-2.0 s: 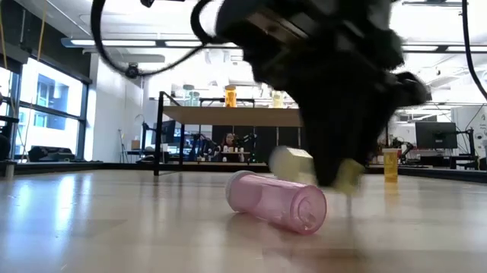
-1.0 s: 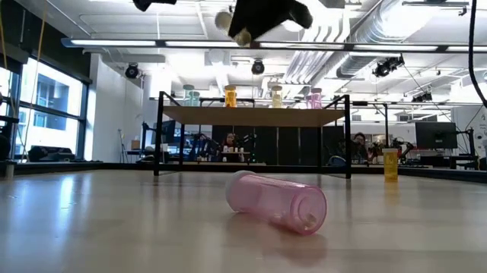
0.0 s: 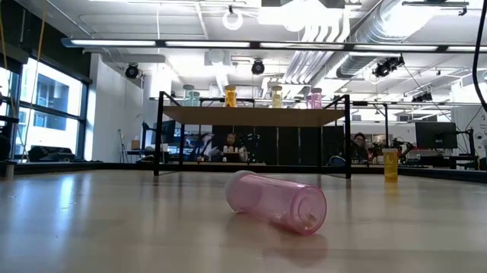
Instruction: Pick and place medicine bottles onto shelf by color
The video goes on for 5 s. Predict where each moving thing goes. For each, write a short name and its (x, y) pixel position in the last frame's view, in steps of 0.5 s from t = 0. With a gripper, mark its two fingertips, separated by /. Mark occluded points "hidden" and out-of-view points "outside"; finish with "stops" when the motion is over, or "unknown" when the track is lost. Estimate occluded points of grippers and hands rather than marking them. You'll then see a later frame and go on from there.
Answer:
pale yellow medicine bottle: hidden hidden hidden hidden hidden (222, 1) (237, 22) (243, 24) (247, 20) (248, 18) (251, 18)
robot's left gripper: outside outside outside outside outside outside (244, 27)/(245, 21) (249, 32)/(250, 27) (252, 24)/(254, 19) stops
robot's right gripper: outside outside outside outside outside outside outside (247, 2)/(248, 12) (246, 4)/(248, 14) stops

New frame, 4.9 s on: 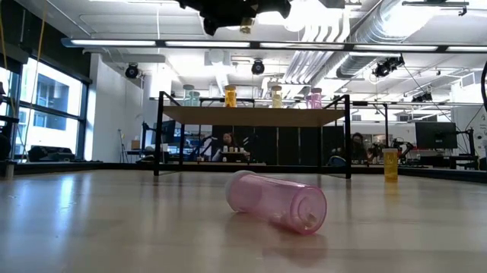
pale yellow medicine bottle: (248, 18) (260, 17) hidden (287, 64) (280, 78) (277, 90) (276, 94) stops
robot's left gripper: (253, 22)/(255, 16) (242, 16)/(247, 6) (230, 1)/outside (229, 4)/outside (228, 8)/outside (227, 9)/(232, 1) (225, 13)/(230, 6) stops
robot's right gripper: (246, 6)/(247, 12) (264, 2)/(266, 8) (302, 1)/(305, 5) (283, 55)/(286, 59) (272, 73)/(276, 76) (274, 78)/(277, 80) (272, 87)/(275, 89) (273, 88)/(277, 89) stops

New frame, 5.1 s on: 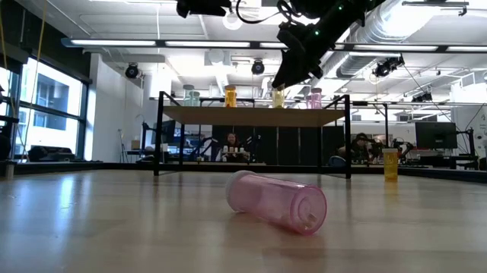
robot's left gripper: (225, 14)/(230, 6) (225, 14)/(230, 6) (225, 14)/(230, 6) (225, 14)/(230, 7) (225, 14)/(230, 7) (225, 14)/(230, 7) (225, 15)/(229, 8) (217, 20)/(222, 15) (192, 6)/outside (175, 9)/outside (169, 16)/(167, 5)
robot's right gripper: (275, 89)/(278, 92) (274, 89)/(278, 91) (274, 91)/(281, 94) (272, 89)/(278, 92) (271, 74)/(277, 79) (277, 35)/(283, 44) (314, 38)/(320, 50) (319, 14)/(326, 33) outside outside outside/(278, 7)

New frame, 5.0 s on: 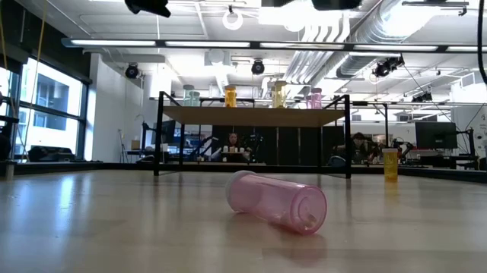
pink medicine bottle: (276, 202) (276, 202) (276, 202) (277, 201) (273, 188) (230, 122) (195, 33) hidden hidden hidden hidden
robot's left gripper: (169, 16)/(167, 5) (169, 16)/(167, 5) (169, 16)/(167, 5) (169, 16)/(167, 5) (169, 16)/(167, 5) (161, 23)/(158, 11) (160, 16)/outside (171, 2)/outside outside outside outside
robot's right gripper: outside/(278, 7) (268, 53)/(294, 81) (249, 123)/(284, 146) (276, 201)/(312, 212) (302, 219)/(314, 222) (234, 135)/(246, 142) (194, 25)/(202, 34) outside outside outside outside

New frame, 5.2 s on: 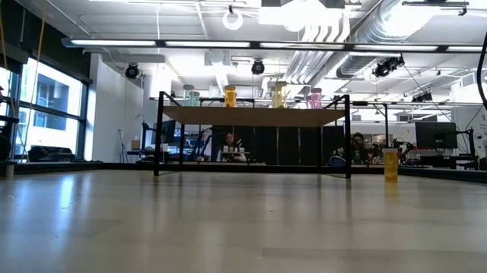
pink medicine bottle: hidden hidden hidden hidden (222, 5) (247, 9) (252, 2) (253, 0) (257, 0) (262, 0) (279, 14)
robot's left gripper: outside outside outside outside (226, 13)/(228, 8) (253, 15)/(256, 10) outside outside outside outside outside
robot's right gripper: outside outside outside (249, 4)/(258, 12) outside outside outside outside outside outside outside

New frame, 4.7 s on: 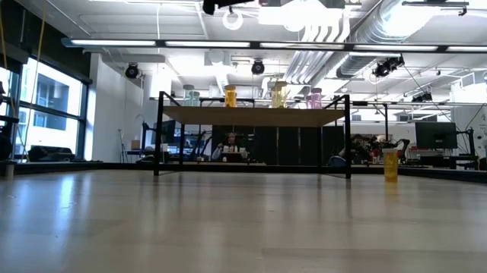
pink medicine bottle: (264, 0) (289, 24) (313, 48) (319, 64) (320, 79) (320, 94) stops
robot's right gripper: outside outside (313, 34)/(317, 38) (315, 62)/(319, 65) (316, 80)/(320, 82) (315, 86)/(320, 87) (313, 88)/(318, 90) (314, 89)/(320, 90) (314, 89)/(320, 90) (313, 90)/(321, 92) (313, 86)/(321, 88)

